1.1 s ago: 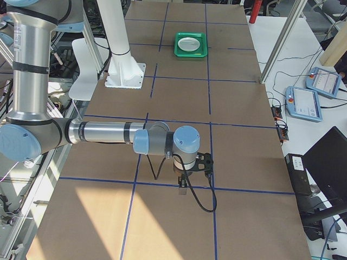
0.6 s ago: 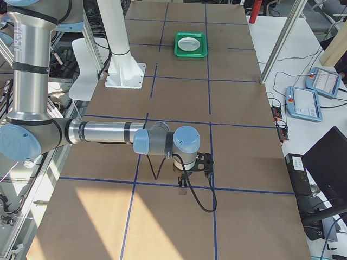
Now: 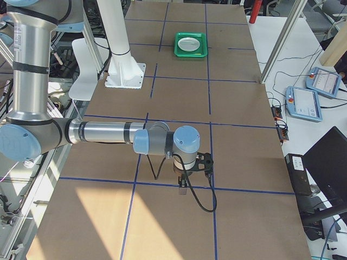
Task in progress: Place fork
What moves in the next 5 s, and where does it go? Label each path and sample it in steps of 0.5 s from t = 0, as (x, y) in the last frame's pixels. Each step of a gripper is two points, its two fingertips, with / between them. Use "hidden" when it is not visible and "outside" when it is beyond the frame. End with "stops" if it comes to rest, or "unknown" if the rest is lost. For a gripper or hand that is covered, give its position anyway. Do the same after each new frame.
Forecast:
right gripper: outside outside (192, 31)/(192, 29) (188, 39)/(188, 37) (186, 43)/(186, 41) (186, 44)/(186, 42) (185, 44)/(185, 42) (185, 44)/(185, 43) (186, 42)/(186, 41) (186, 39)/(186, 38) (186, 37)/(186, 35)

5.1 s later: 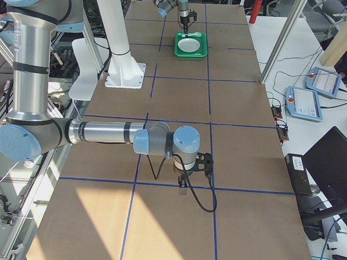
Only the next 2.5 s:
small pale plastic fork: (188, 35) (187, 35) (189, 24) (191, 11) hidden hidden
right gripper: (187, 36)/(187, 35) (186, 36)/(186, 35) (188, 25)/(188, 24) (189, 12)/(189, 11) outside outside

